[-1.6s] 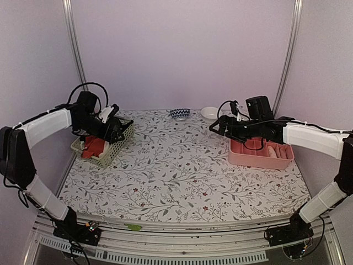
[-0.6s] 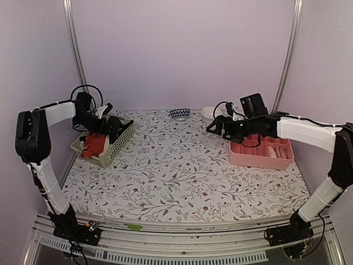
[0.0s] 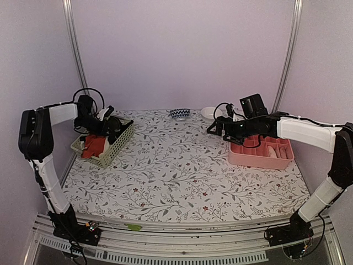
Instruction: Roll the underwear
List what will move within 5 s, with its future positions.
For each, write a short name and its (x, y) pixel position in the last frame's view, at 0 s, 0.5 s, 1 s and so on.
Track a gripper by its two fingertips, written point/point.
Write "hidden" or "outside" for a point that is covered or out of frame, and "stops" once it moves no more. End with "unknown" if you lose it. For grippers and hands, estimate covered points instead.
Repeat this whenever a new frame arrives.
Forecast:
black striped underwear: (113, 134) (111, 124) (110, 113) (129, 132) (147, 156) (156, 199) (156, 199) (156, 199) (158, 198) (167, 193) (173, 188)
robot's left gripper: (113, 133)/(115, 134) (103, 116)/(104, 116) (98, 78)/(98, 78) (105, 67)/(105, 68) (138, 102)/(136, 103) (118, 125)/(122, 132) (116, 156)/(119, 168) (116, 153)/(119, 166) (116, 151)/(120, 164) (133, 165)/(135, 182) (150, 182)/(147, 197)
robot's right gripper: (208, 131)/(223, 138) (208, 131)/(223, 138) (205, 123)/(221, 130) (204, 125)/(219, 131) (207, 129)/(222, 134) (203, 141)/(218, 146) (160, 156)/(170, 158) (160, 164)/(169, 161) (164, 165)/(164, 165) (198, 153)/(198, 153) (198, 158)/(198, 158)

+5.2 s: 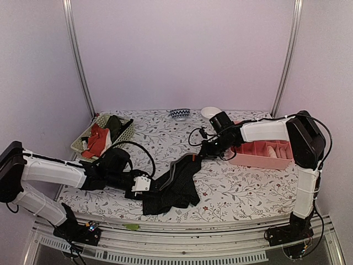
black striped underwear: (173, 188) (173, 188) (172, 167) (174, 122) (172, 133) (171, 132) (164, 162) (170, 173) (173, 174) (171, 174) (166, 178)
robot's left gripper: (156, 183)/(154, 197) (160, 184)/(160, 190) (151, 132)/(152, 133) (138, 103)/(139, 103) (139, 110)/(139, 110) (137, 111)/(137, 111) (125, 126)/(125, 127) (143, 127)/(148, 130) (133, 153)/(137, 159) (133, 170)/(136, 174) (145, 149)/(149, 153)
robot's right gripper: (198, 158)/(198, 158) (198, 158)/(198, 158) (202, 145)/(203, 145) (208, 103)/(208, 103) (210, 109)/(210, 109) (208, 108)/(208, 108) (199, 132)/(199, 131) (205, 149)/(216, 148) (197, 153)/(204, 152) (195, 176)/(197, 175) (173, 201)/(176, 201)

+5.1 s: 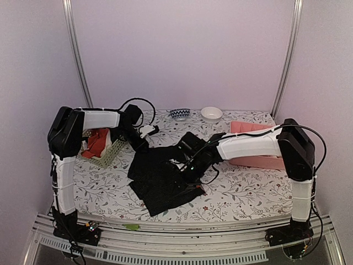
black striped underwear: (164, 179) (164, 179) (167, 192) (168, 193) (168, 193) (168, 193) (169, 192) (166, 180) (162, 170) (161, 173) (161, 174)
robot's left gripper: (144, 147)/(147, 152) (138, 145)/(142, 151) (140, 151)/(143, 156) (150, 148)/(152, 153) (153, 148)/(155, 153) (155, 148)/(156, 152) (160, 152)/(161, 155) (160, 134)/(160, 134) (152, 142)/(152, 142) (145, 152)/(145, 152) (149, 135)/(149, 135)
robot's right gripper: (172, 195)/(174, 195) (172, 173)/(175, 173) (181, 203)/(184, 202) (191, 154)/(199, 155) (198, 165)/(206, 165) (201, 165)/(202, 165) (203, 163)/(203, 163) (199, 150)/(199, 150) (194, 140)/(194, 140) (181, 156)/(181, 156) (192, 137)/(192, 136)

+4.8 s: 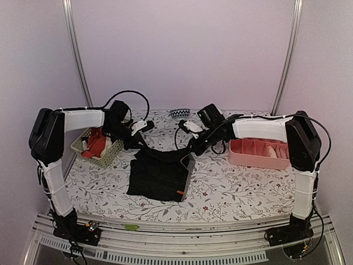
black striped underwear: (161, 174) (162, 172) (161, 173) (160, 176) (159, 177) (159, 177) (159, 178) (160, 180) stops
robot's left gripper: (146, 147)/(146, 147) (148, 138)/(148, 138) (144, 146)/(144, 146) (137, 164)/(137, 165) (135, 174)/(135, 174) (134, 168)/(134, 168) (130, 178)/(130, 178) (131, 184)/(131, 184) (130, 184)/(130, 184) (130, 188)/(130, 189) (129, 184)/(128, 191)
robot's right gripper: (188, 149)/(188, 149) (190, 138)/(190, 137) (181, 152)/(181, 151) (178, 165)/(178, 165) (183, 183)/(183, 183) (183, 176)/(183, 176) (183, 184)/(183, 183) (185, 195)/(185, 195) (185, 194)/(185, 194) (183, 198)/(183, 198) (182, 201)/(185, 196)

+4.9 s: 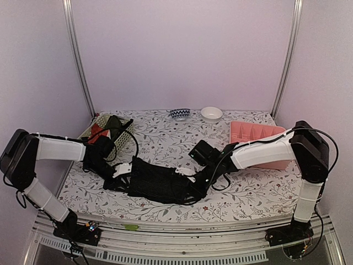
black striped underwear: (160, 183) (159, 184) (158, 185) (160, 187) (163, 189) (163, 189) (163, 190) stops
robot's left gripper: (129, 186)/(128, 191) (131, 179)/(130, 186) (134, 187)/(134, 192) (132, 191)/(131, 197) (128, 132)/(134, 157) (152, 136)/(155, 146) (145, 172)/(149, 174) (137, 175)/(140, 178) (142, 175)/(143, 183) (140, 196)/(140, 200) (138, 162)/(138, 173)
robot's right gripper: (182, 202)/(184, 197) (179, 190)/(181, 186) (176, 200)/(178, 199) (180, 207)/(182, 206) (178, 173)/(193, 161) (175, 156)/(190, 154) (173, 180)/(186, 182) (179, 184)/(189, 188) (166, 185)/(173, 183) (177, 209)/(181, 208) (178, 190)/(185, 188)

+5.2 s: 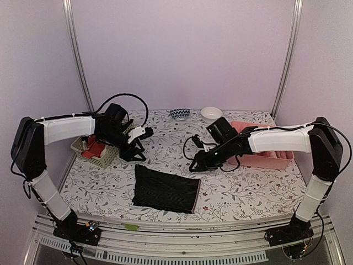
robot's left gripper: (143, 151)/(145, 160) (143, 162)/(144, 170) (138, 167)/(139, 173) (136, 152)/(140, 163) (148, 183)/(148, 189) (138, 190)/(137, 197) (134, 182)/(132, 194) (135, 182)/(133, 194) (137, 189)/(135, 198) (139, 194)/(137, 202) (138, 198)/(138, 198)
robot's right gripper: (189, 171)/(195, 171) (194, 182)/(199, 181) (193, 182)/(197, 179) (192, 175)/(202, 169) (179, 193)/(185, 193) (185, 201)/(189, 199) (185, 207)/(189, 195) (187, 212)/(189, 202) (187, 205)/(187, 204) stops

